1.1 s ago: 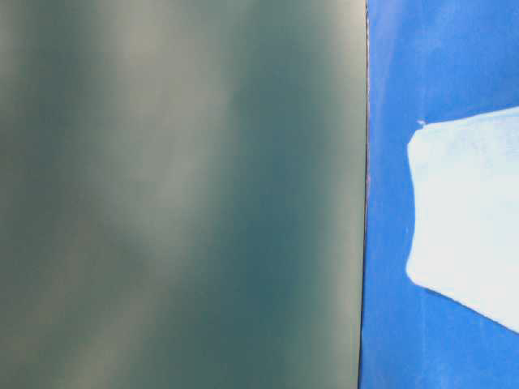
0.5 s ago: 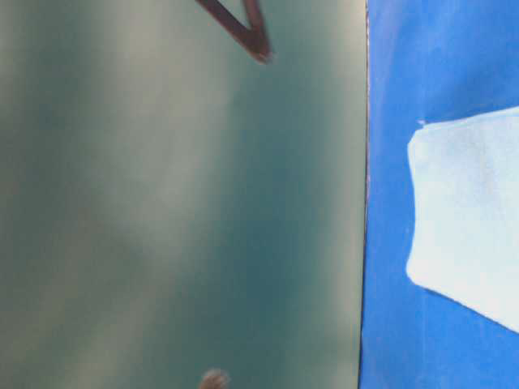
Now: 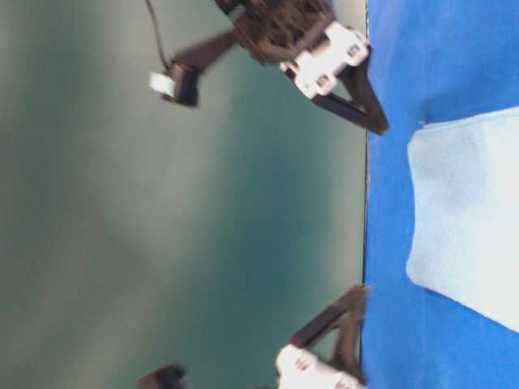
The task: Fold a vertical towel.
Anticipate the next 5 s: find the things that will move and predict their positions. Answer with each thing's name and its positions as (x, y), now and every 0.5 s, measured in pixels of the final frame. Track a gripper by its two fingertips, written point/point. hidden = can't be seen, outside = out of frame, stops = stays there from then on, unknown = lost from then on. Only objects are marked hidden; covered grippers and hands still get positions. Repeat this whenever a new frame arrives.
light blue towel: (469, 213) (469, 213) (469, 213) (464, 211) (452, 205) (452, 203) (456, 202) (459, 200) (484, 197) (483, 203) (483, 201)
left gripper: (367, 289)/(360, 286) (424, 274)/(418, 270) (429, 267)/(423, 264) (417, 264)/(412, 261) (391, 259)/(385, 256) (404, 271)/(397, 267) (425, 287)/(419, 283) (447, 302)/(440, 297) (513, 304)/(502, 296) (517, 312)/(511, 301) (432, 364)/(421, 353)
right gripper: (381, 134)/(388, 128) (421, 148)/(427, 142) (425, 149)/(430, 144) (415, 147)/(420, 142) (391, 144)/(397, 138) (390, 137)/(396, 131) (395, 130)/(401, 123) (399, 122)/(406, 115) (461, 121)/(470, 112) (490, 109)/(517, 94) (404, 92)/(432, 67)

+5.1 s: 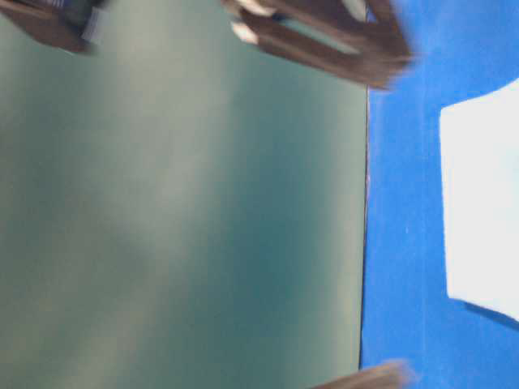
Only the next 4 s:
right gripper: (385, 88)/(414, 61) (143, 38)/(152, 30) outside outside outside outside outside outside outside

